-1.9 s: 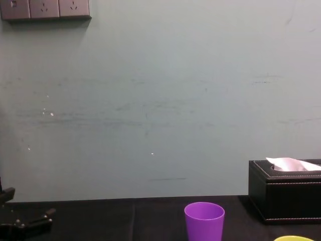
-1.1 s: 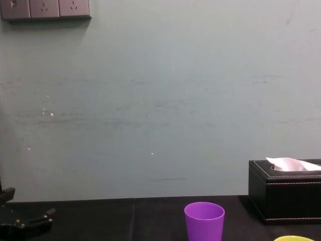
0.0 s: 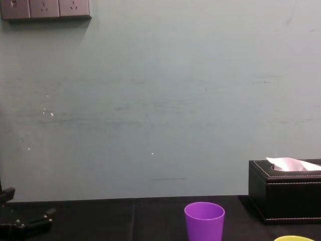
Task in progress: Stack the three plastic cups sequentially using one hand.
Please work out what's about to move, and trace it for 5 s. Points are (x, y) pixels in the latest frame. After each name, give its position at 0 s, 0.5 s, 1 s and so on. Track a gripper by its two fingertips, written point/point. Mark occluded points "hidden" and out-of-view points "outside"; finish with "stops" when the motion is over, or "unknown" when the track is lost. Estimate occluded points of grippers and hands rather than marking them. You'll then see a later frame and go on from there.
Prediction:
yellow-green plastic cup: (294, 238) (294, 238) (294, 238) (294, 238) (294, 238) (292, 238) (292, 238) (298, 229) (291, 197) (271, 170) (252, 171)
right gripper: outside outside outside outside outside outside outside (283, 240)/(310, 228) (274, 199)/(300, 183) (251, 166)/(278, 152) (233, 166)/(259, 152)

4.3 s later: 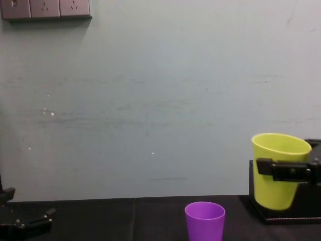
yellow-green plastic cup: (278, 170) (259, 171) (240, 171) (224, 172) (220, 177) (216, 182) (212, 186) (211, 185) (211, 177) (208, 184) (207, 193)
right gripper: (259, 166)/(286, 152) (240, 166)/(267, 152) (222, 166)/(247, 152) (206, 167)/(231, 154) (202, 172)/(226, 158) (197, 177)/(222, 163) (194, 182)/(218, 168) (193, 182)/(217, 168) (193, 173)/(217, 160) (190, 181)/(213, 167) (189, 190)/(212, 176)

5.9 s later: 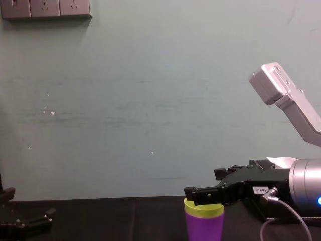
right gripper: (187, 194)/(216, 174) (189, 190)/(219, 171) (206, 187)/(235, 167) (238, 201)/(268, 180) (271, 223)/(302, 199) (298, 238)/(318, 215) outside outside outside outside outside

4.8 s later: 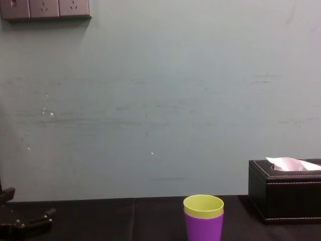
blue plastic cup: hidden hidden hidden hidden hidden hidden (234, 210) (227, 175) (220, 157) (213, 158) (206, 165)
right gripper: outside outside outside outside outside outside (218, 220)/(244, 207) (213, 176)/(238, 160) (207, 157)/(230, 143) (200, 158)/(222, 145) (193, 164)/(214, 153)

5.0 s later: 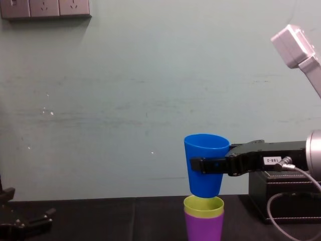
blue plastic cup: (206, 165) (206, 167) (206, 170) (206, 174) (205, 180) (206, 186) (205, 192) (205, 199) (204, 213) stops
right gripper: (193, 164)/(214, 153) (192, 167)/(213, 155) (193, 169)/(214, 158) (192, 173)/(213, 162) (192, 179)/(213, 168) (192, 186)/(213, 174) (192, 192)/(213, 179) (191, 196)/(214, 182) (189, 197)/(217, 180) (195, 185)/(224, 171) (240, 187)/(272, 171)

